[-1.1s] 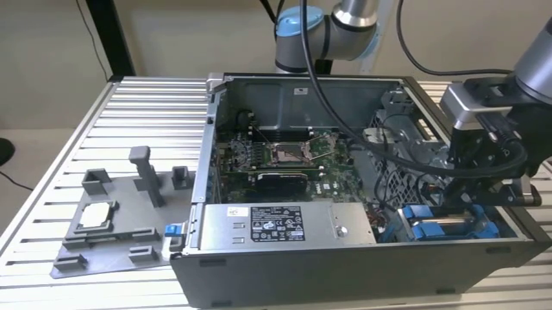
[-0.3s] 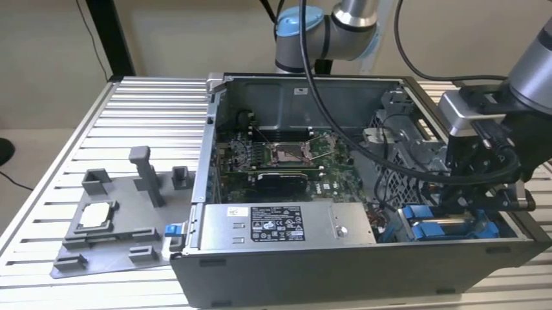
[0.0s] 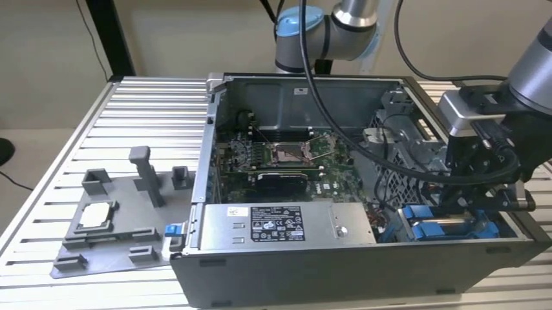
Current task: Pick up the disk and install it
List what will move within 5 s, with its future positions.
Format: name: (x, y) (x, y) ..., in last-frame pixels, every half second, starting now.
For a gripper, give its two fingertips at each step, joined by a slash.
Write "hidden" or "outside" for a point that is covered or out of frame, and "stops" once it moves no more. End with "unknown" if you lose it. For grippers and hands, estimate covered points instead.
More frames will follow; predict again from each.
gripper: (442, 172)/(471, 225) (442, 172)/(471, 225) (442, 172)/(471, 225) (443, 170)/(472, 223) (443, 169)/(473, 222) (453, 197)/(453, 197) (453, 197)/(453, 197) (453, 196)/(453, 196) (453, 198)/(453, 198) stops

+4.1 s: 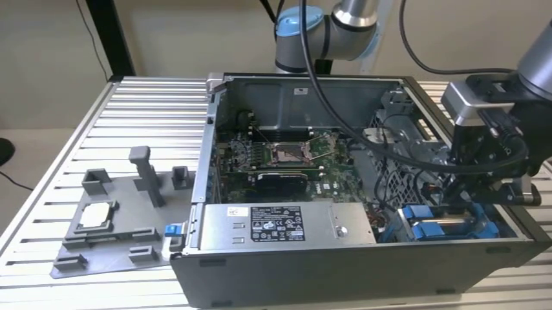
gripper: (453, 198)/(453, 198) (453, 200)/(453, 200) (452, 202)/(452, 202) (452, 203)/(452, 203) (452, 203)/(452, 203) (452, 203)/(452, 203) (451, 204)/(451, 204) (450, 206)/(450, 206) (449, 208)/(449, 208) (448, 209)/(448, 209) (452, 204)/(452, 204)

